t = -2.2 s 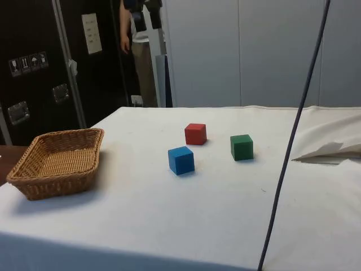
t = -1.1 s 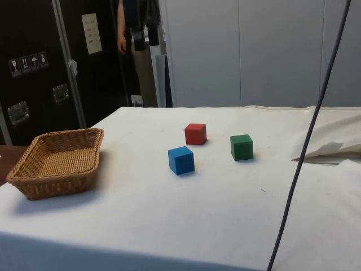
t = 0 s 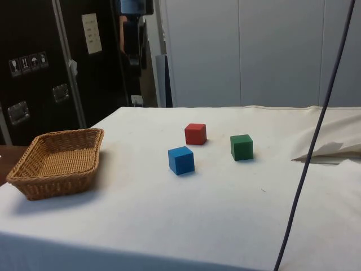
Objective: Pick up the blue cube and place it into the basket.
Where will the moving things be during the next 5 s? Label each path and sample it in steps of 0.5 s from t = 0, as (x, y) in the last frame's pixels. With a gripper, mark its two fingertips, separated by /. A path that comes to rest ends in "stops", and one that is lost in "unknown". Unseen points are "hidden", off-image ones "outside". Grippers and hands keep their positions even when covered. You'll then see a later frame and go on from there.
black robot gripper: (135, 76)/(143, 68) (141, 84)/(143, 76) (146, 92)/(144, 83) (158, 108)/(151, 98) (171, 120)/(159, 109) (178, 126)/(164, 115) (182, 135)/(168, 124) (186, 148)/(171, 136) (188, 155)/(172, 143) (189, 158)/(173, 146) (189, 161)/(174, 149)

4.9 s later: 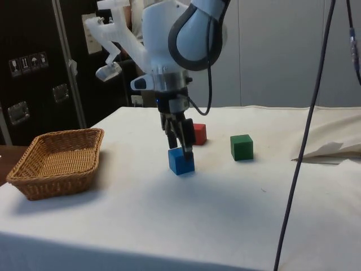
blue cube: (181, 160) (181, 160) (181, 160) (181, 160) (179, 158) (177, 155) (175, 152) (163, 132) (149, 114) (130, 107) (113, 105)
black robot gripper: (189, 160)/(174, 148) (190, 165)/(175, 153) (187, 167)/(173, 155) (187, 167)/(175, 156) (184, 165)/(174, 155) (182, 162)/(173, 153) (180, 160)/(172, 151) (168, 138)/(160, 130) (154, 120)/(147, 113) (134, 113)/(127, 106) (116, 111)/(111, 104)

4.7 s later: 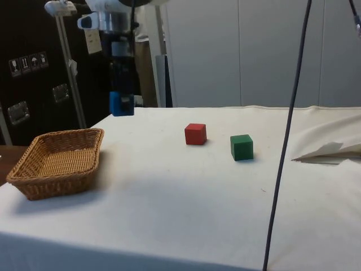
blue cube: (122, 104) (107, 105) (96, 107) (82, 110) (73, 123) (64, 134) (55, 144) (49, 154) (46, 162) (45, 167) (45, 167)
black robot gripper: (125, 110)/(120, 103) (109, 112)/(106, 104) (98, 113)/(98, 106) (82, 117)/(83, 110) (72, 132)/(74, 122) (62, 143)/(66, 132) (53, 154)/(57, 143) (47, 163)/(54, 151) (49, 170)/(58, 156) (49, 174)/(61, 159) (43, 157)/(57, 144)

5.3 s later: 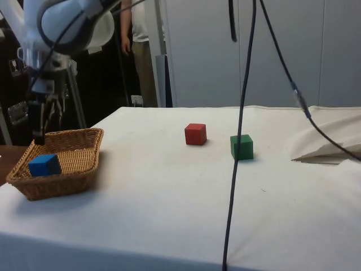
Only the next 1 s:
black robot gripper: (39, 145)/(55, 133) (43, 123)/(60, 113) (48, 101)/(66, 94)

